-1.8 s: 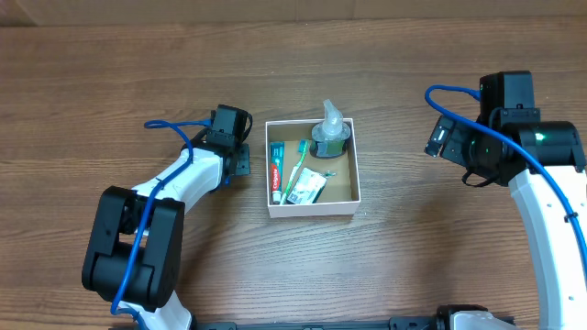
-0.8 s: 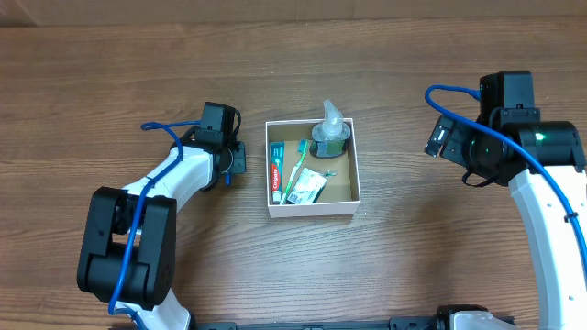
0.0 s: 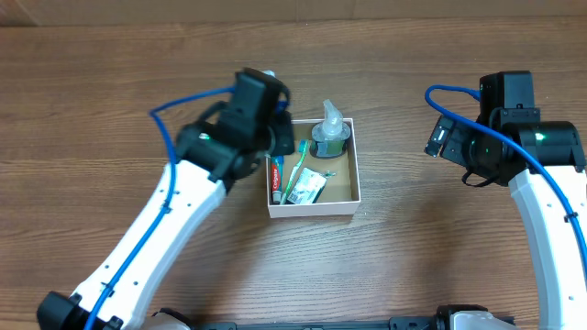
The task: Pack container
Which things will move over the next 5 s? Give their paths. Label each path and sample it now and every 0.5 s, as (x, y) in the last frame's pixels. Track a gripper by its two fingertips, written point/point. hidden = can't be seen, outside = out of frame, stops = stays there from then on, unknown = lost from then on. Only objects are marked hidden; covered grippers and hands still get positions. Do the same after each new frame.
blue razor: (279, 143) (285, 166) (288, 181) stops
left gripper: (275, 141)/(283, 142) (251, 129)/(268, 124) (204, 123)/(227, 113) (156, 126)/(180, 112) stops
right gripper: (435, 141)/(463, 154) (435, 141)/(463, 154) (435, 141)/(463, 154) (435, 141)/(463, 154) (437, 143)/(466, 157) (473, 178)/(523, 192) (443, 180)/(493, 178) (421, 182)/(470, 172) (410, 186)/(460, 178) (406, 189)/(456, 181) (406, 189)/(456, 181)

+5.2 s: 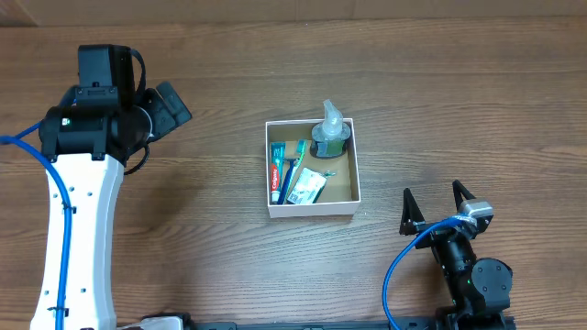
left gripper: (156, 126)/(180, 112) outside outside outside (94, 258)/(152, 242) (149, 187)/(207, 195) (138, 197)/(194, 192) (141, 196)/(196, 192) stops

